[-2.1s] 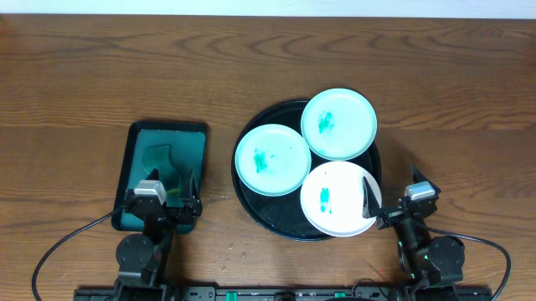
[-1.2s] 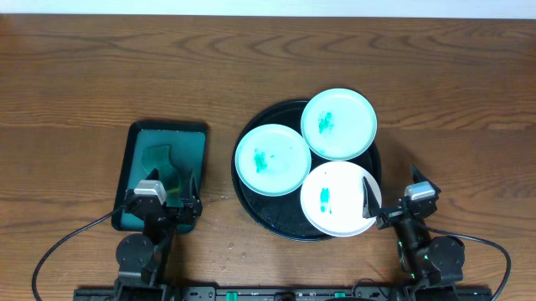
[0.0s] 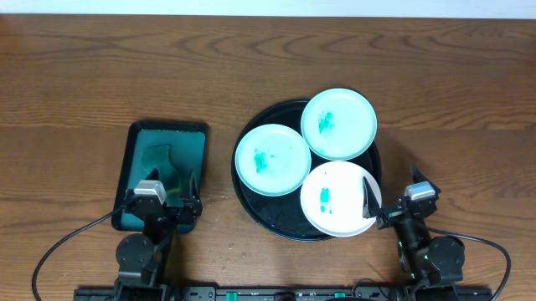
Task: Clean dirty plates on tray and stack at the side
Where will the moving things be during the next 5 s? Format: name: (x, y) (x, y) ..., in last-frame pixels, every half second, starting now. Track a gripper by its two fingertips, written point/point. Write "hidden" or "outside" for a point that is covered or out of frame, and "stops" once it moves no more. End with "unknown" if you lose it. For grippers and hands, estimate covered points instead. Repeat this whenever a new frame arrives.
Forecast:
mint green plate: (273, 160) (273, 160) (273, 160) (273, 160) (273, 160) (273, 160) (273, 160) (273, 160) (272, 160) (265, 166) (265, 171)
robot's left gripper: (158, 172)/(191, 172) (176, 167)/(207, 175) (182, 162)/(213, 166) (173, 169)/(207, 164) (173, 170)/(207, 164) (173, 168)/(207, 162) (173, 160)/(207, 155) stops
robot's right gripper: (364, 178)/(408, 166) (364, 178)/(408, 166) (364, 178)/(408, 166) (364, 178)/(408, 166) (364, 178)/(408, 166) (347, 190)/(385, 170) (332, 179)/(364, 170) (297, 161)/(333, 155) (293, 160)/(319, 159) (293, 158)/(302, 158) (296, 161)/(306, 161)

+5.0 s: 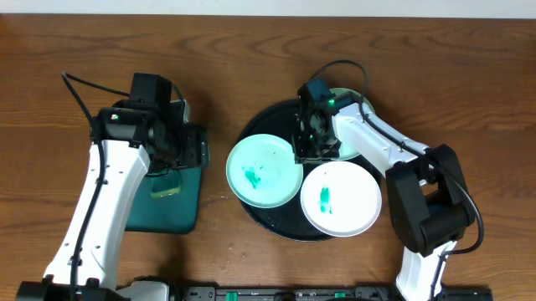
green and yellow sponge: (162, 171) (162, 171) (162, 171) (162, 171) (162, 171) (162, 170) (162, 170) (162, 170) (162, 168) (154, 153) (160, 144)
robot's left gripper: (173, 161)/(207, 156) (173, 161)/(207, 156) (155, 161)/(179, 157) (150, 164)/(169, 160) (144, 169)/(161, 163) (160, 173)/(165, 171) (154, 172)/(172, 165) (159, 168)/(166, 165) (161, 167)/(163, 166) (146, 152)/(148, 151) (158, 143)/(160, 142)
robot's right gripper: (296, 161)/(306, 161) (299, 163)/(299, 163) (301, 169)/(301, 169) (302, 171)/(302, 171) (309, 172)/(309, 172) stops

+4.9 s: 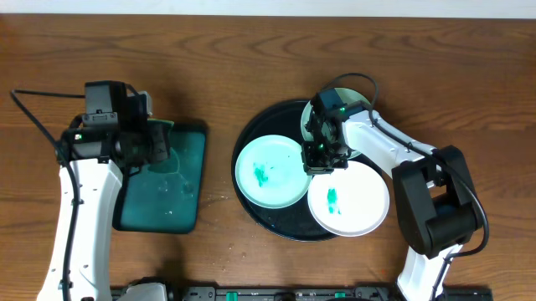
green and yellow sponge: (160, 144) (159, 147) (207, 166) (240, 168) (258, 172) (281, 178) (276, 159) (277, 166) (278, 173) (277, 177) (265, 168)
robot's left gripper: (158, 146)/(160, 145) (156, 151)/(158, 151) (206, 163)/(207, 162) (254, 161)/(256, 160) (260, 172)/(262, 171) (290, 175)/(292, 175) (271, 155)/(273, 154) (236, 167)/(237, 166) (260, 184)/(262, 184) (291, 167)/(293, 166) (268, 163)/(270, 162)

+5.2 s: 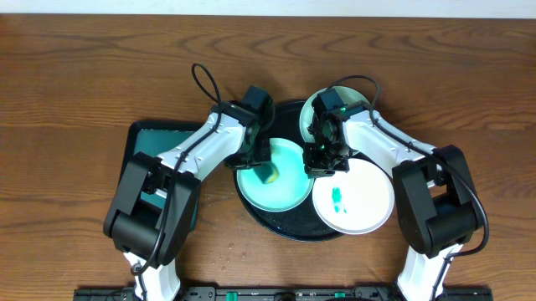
mint green plate: (276, 175) (276, 177) (276, 177) (276, 177) (278, 171) (278, 161) (273, 157) (276, 159) (294, 177) (298, 196) (242, 191)
green and yellow sponge: (260, 164) (248, 177) (232, 171) (178, 163) (144, 165) (150, 162) (151, 159) (161, 169) stops
robot's left gripper: (252, 165)/(254, 165) (239, 179)/(241, 179) (234, 163)/(236, 164) (151, 160)/(153, 159) (138, 160)/(140, 159) (140, 159)/(142, 158) (143, 154)/(145, 153) (149, 175)/(176, 160) (140, 164)/(169, 148) (123, 182)/(155, 164) (73, 176)/(103, 149)
robot's right gripper: (311, 177)/(311, 177) (311, 176)/(311, 176) (311, 176)/(311, 176) (310, 177)/(310, 177) (313, 166)/(313, 166) (316, 163)/(316, 163) (311, 163)/(311, 163) (315, 163)/(315, 163) (339, 169)/(339, 169) (339, 194)/(339, 194) (283, 192)/(283, 192)

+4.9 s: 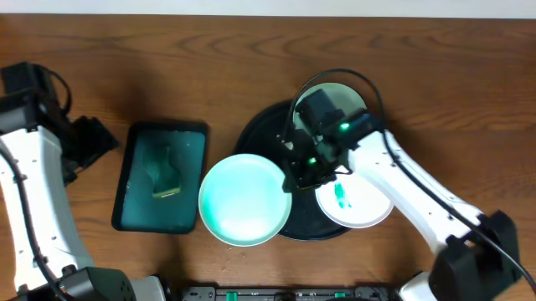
mint green plate: (245, 200) (230, 158) (195, 143) (172, 136) (163, 146) (165, 146) (169, 143) (180, 143) (242, 106) (374, 61) (432, 92)
robot's left gripper: (77, 174)/(108, 148) (72, 176)/(102, 149) (59, 178)/(87, 149) (62, 179)/(90, 150) (62, 179)/(90, 149) (62, 179)/(90, 149) (62, 180)/(90, 150) (63, 181)/(91, 151) (68, 178)/(97, 149) (118, 154)/(150, 135) (128, 150)/(160, 134)
robot's right gripper: (284, 190)/(284, 190) (269, 146)/(269, 146) (234, 125)/(234, 125) (206, 116)/(206, 116) (171, 123)/(171, 123) (179, 114)/(179, 114) (190, 110)/(190, 110) (189, 117)/(189, 117) (253, 85)/(253, 85) (435, 69)/(435, 69) (477, 116)/(477, 116)

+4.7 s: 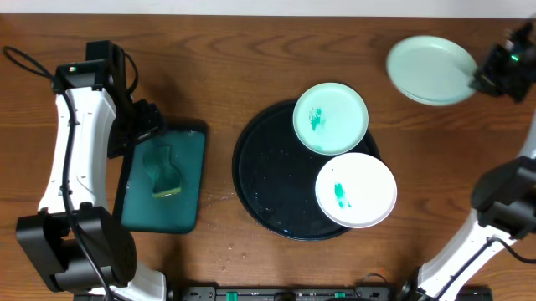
mint green plate: (433, 70) (432, 107) (431, 129) stops
mint green plate: (330, 119) (330, 119) (330, 119) (330, 119) (330, 119) (330, 119) (330, 118) (328, 117) (325, 115) (322, 112) (319, 108)
white plate: (356, 190) (356, 190) (356, 190) (356, 190) (356, 190) (356, 190) (355, 189) (351, 188) (346, 186) (339, 183) (317, 178)
robot's right gripper: (476, 86)/(476, 86) (463, 134)/(463, 134) (460, 140)/(473, 152) (394, 96)/(408, 100) (370, 112)/(381, 114) (381, 162)/(392, 165) (383, 195)/(398, 201) (383, 193)/(385, 194) (379, 186)/(383, 188) (377, 188)/(377, 188) (343, 180)/(343, 180)

